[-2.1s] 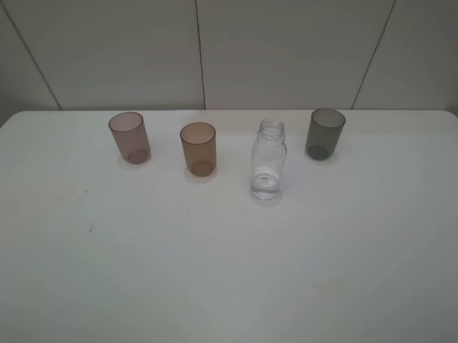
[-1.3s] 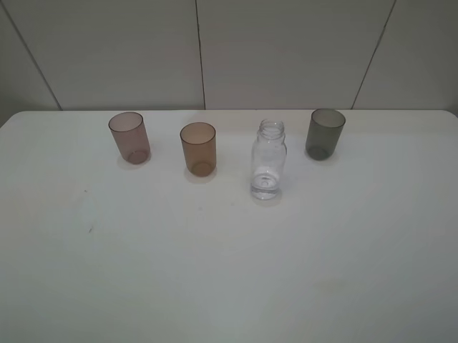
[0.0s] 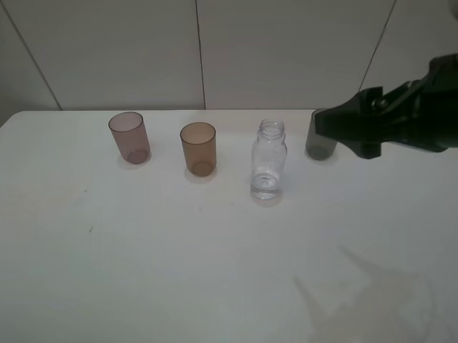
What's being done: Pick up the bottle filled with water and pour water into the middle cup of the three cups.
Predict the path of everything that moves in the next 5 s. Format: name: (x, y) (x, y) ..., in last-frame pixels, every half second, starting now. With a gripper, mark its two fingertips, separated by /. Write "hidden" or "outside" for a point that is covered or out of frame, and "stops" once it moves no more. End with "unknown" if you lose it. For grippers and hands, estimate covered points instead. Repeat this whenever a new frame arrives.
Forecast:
clear plastic bottle: (268, 159) (268, 159) (268, 159) (268, 159) (266, 158) (267, 158) (268, 158) (268, 158) (266, 153) (259, 138) (245, 108)
black robot gripper: (316, 116)/(352, 104) (289, 153)/(337, 134) (264, 189)/(313, 166) (246, 187)/(294, 166) (237, 167)/(286, 152) (239, 165)/(288, 152) (243, 159)/(289, 149) (245, 153)/(288, 146) (243, 152)/(283, 143) (238, 142)/(274, 128) (230, 121)/(259, 94)

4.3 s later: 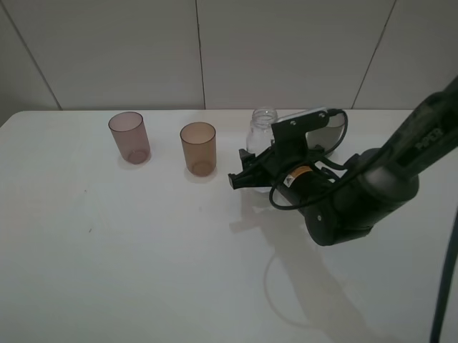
clear plastic bottle: (263, 149) (250, 119) (243, 102) (241, 96) (242, 98) (240, 96) (239, 95) (236, 93) (234, 89) (234, 87) (233, 82)
black robot gripper: (240, 150)/(280, 140) (232, 129)/(264, 106) (231, 120)/(252, 84) (233, 120)/(242, 71) (238, 127)/(240, 74) (238, 124)/(235, 75) (239, 120)/(231, 75) (239, 117)/(226, 74) (239, 114)/(223, 72) (239, 110)/(221, 68) (239, 104)/(220, 62)

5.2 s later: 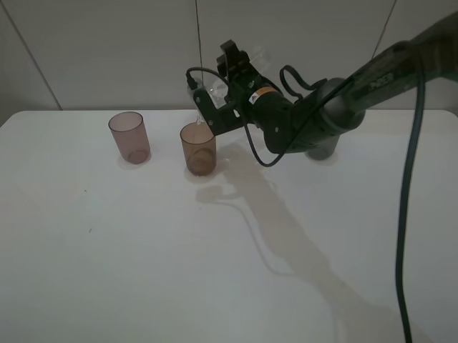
clear plastic bottle: (233, 79) (232, 76) (231, 74) (231, 72) (230, 72) (223, 82) (233, 99) (250, 119) (256, 141) stops
black robot gripper: (240, 102)/(219, 59) (240, 98)/(218, 55) (240, 97)/(217, 54) (239, 95)/(218, 52) (232, 95)/(223, 53) (212, 101)/(234, 68) (211, 110)/(247, 92) (228, 124)/(267, 114) (232, 143)/(275, 133) (227, 144)/(279, 132) (225, 104)/(276, 92)

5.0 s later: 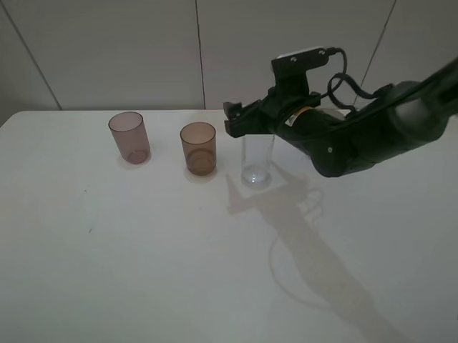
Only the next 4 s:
black robot gripper: (225, 104)/(276, 92) (261, 107)/(308, 90) (375, 125)/(415, 110) outside outside outside outside outside outside

